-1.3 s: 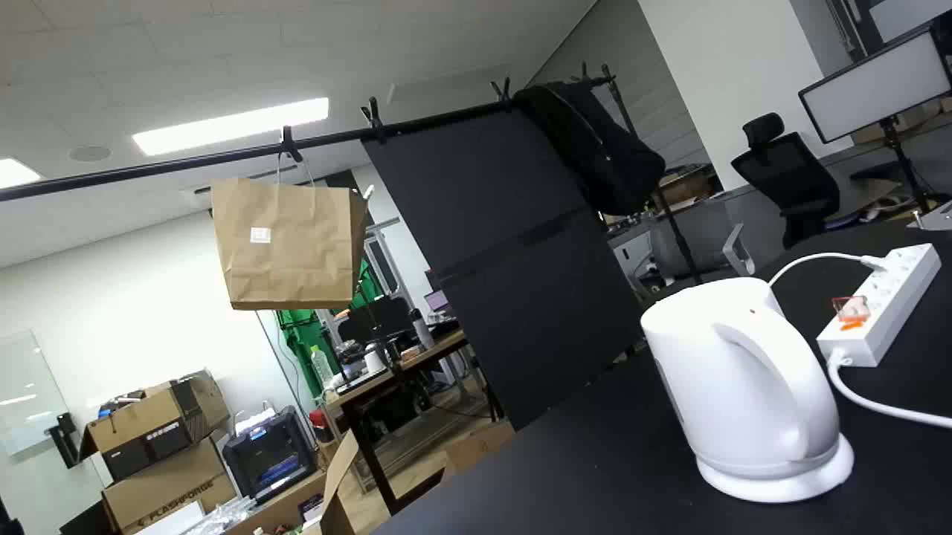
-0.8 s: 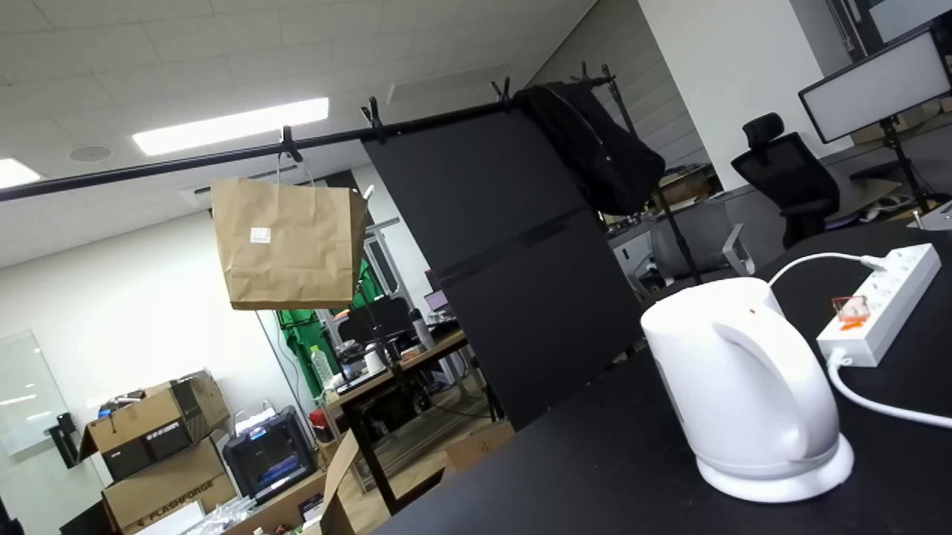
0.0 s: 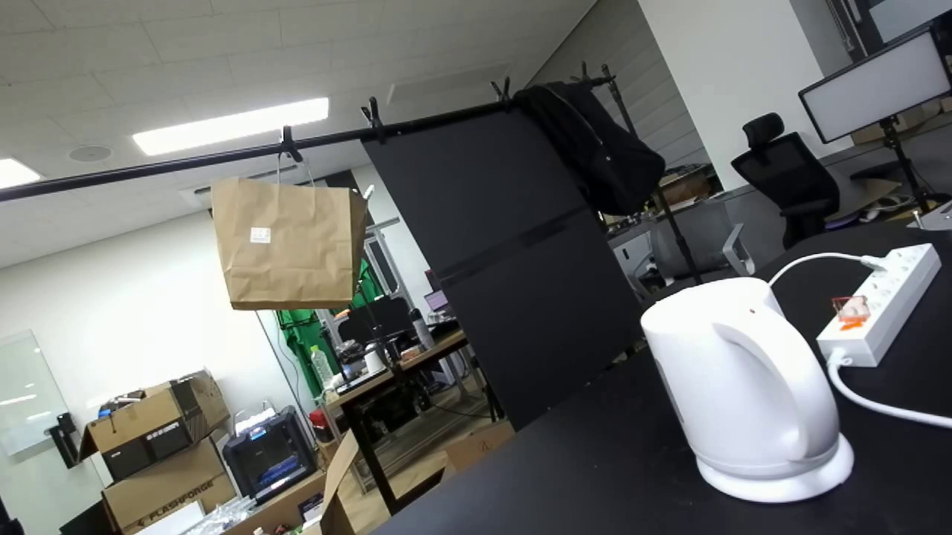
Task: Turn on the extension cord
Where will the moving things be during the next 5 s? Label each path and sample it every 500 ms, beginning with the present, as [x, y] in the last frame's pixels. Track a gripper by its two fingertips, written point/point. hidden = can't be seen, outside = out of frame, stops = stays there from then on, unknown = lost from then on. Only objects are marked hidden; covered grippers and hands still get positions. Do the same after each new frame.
gripper: outside outside [854, 65]/[843, 72] [786, 131]/[786, 131] [784, 170]/[784, 170] [782, 168]/[782, 168] [785, 178]/[784, 178] [815, 219]/[814, 219] [825, 253]/[825, 254] [831, 272]/[830, 273] [841, 280]/[841, 280]

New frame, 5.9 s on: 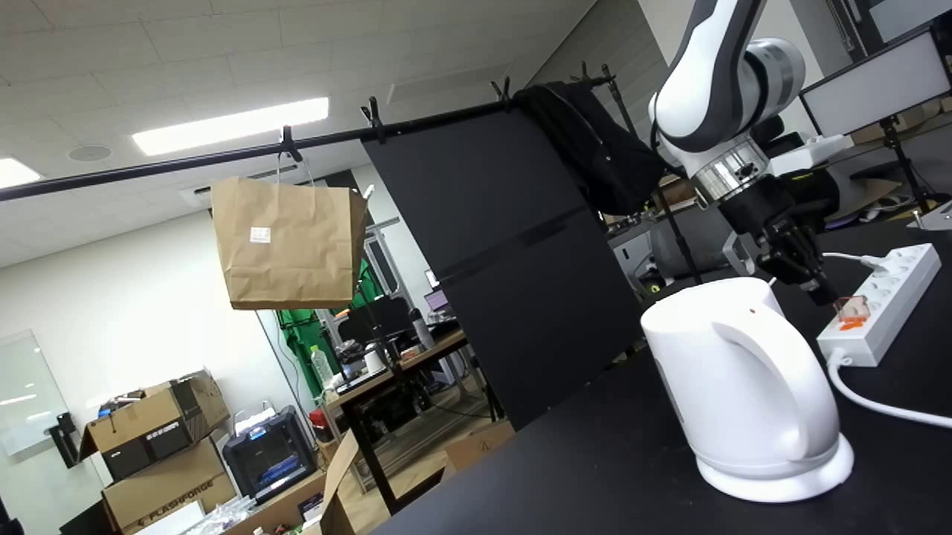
white power strip with orange switch: [881, 305] [881, 305] [881, 305] [881, 305] [881, 305] [881, 305] [881, 305] [881, 305] [890, 306] [905, 306] [907, 306]
gripper: [829, 303]/[829, 304] [838, 318]/[838, 318] [842, 325]/[842, 326] [842, 325]/[842, 326] [843, 325]/[843, 325] [850, 323]/[849, 323] [854, 324]/[854, 325] [855, 324]/[855, 325] [879, 323]/[879, 323] [900, 319]/[900, 319] [902, 319]/[902, 319]

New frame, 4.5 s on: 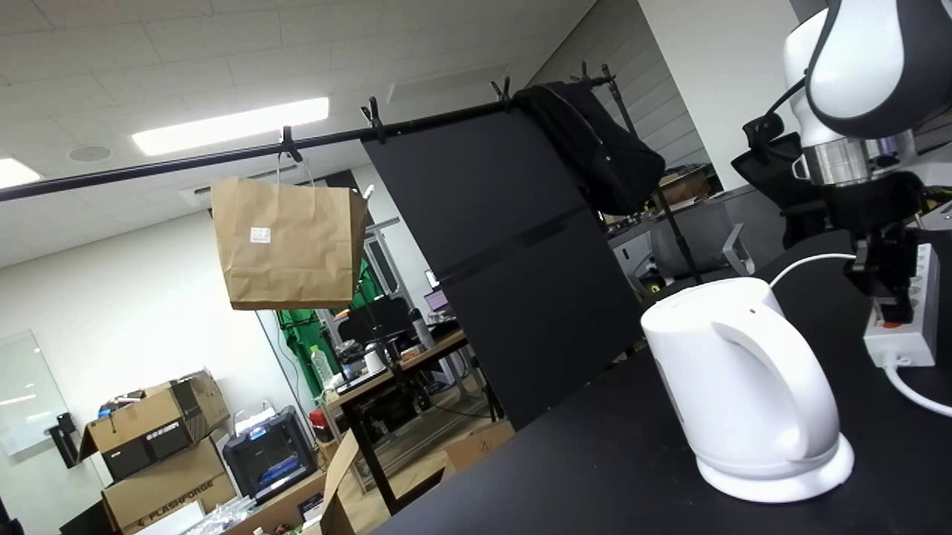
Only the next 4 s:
gripper: [900, 319]/[900, 319] [902, 319]/[902, 319] [906, 320]/[906, 321] [907, 321]/[907, 322] [908, 323]/[908, 323] [905, 327]/[905, 327] [873, 306]/[873, 307] [866, 259]/[860, 265] [871, 234]/[857, 255]

